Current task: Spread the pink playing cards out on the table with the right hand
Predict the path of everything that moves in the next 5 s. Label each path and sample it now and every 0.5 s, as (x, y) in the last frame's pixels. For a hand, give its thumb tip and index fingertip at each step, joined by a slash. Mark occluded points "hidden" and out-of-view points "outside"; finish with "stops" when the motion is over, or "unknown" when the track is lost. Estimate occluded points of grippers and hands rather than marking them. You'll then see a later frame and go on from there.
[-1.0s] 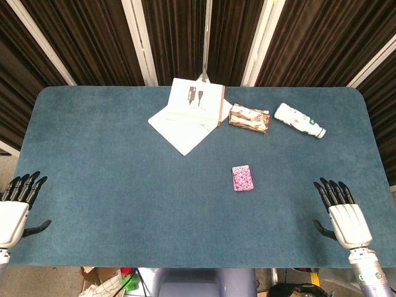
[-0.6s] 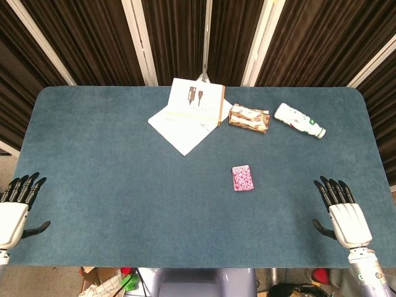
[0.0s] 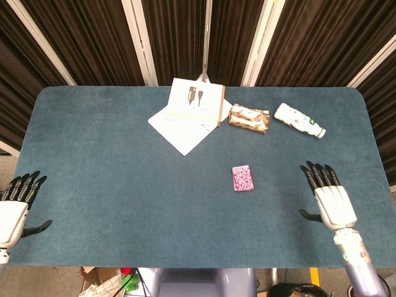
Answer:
pink playing cards: (243, 178) (243, 178) (243, 178) (243, 178) (243, 178) (243, 178) (242, 178) (240, 178) (246, 177) (265, 176) (271, 172)
right hand: (299, 210)/(300, 165) (271, 203)/(265, 161) (247, 197)/(241, 160) (241, 192)/(237, 161) (242, 191)/(241, 161) (244, 192)/(242, 163) (242, 192)/(241, 164) (240, 192)/(240, 164) (245, 191)/(245, 163) (264, 191)/(265, 162) (270, 191)/(269, 160)

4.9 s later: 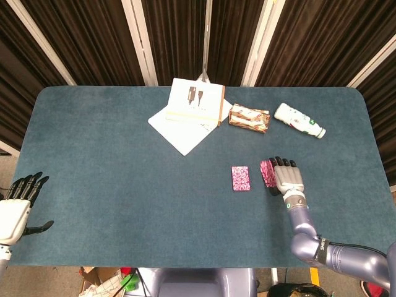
pink playing cards: (241, 178) (241, 178) (241, 178) (241, 178) (241, 180) (241, 180) (244, 180) (257, 188) (272, 203) (278, 208) (277, 205)
right hand: (271, 190)/(270, 159) (268, 194)/(267, 161) (250, 198)/(246, 162) (241, 197)/(236, 164) (241, 194)/(237, 167) (241, 194)/(238, 167) (243, 195)/(239, 167) (257, 203)/(253, 174) (271, 217)/(268, 187) (280, 225)/(275, 193) (286, 224)/(282, 191)

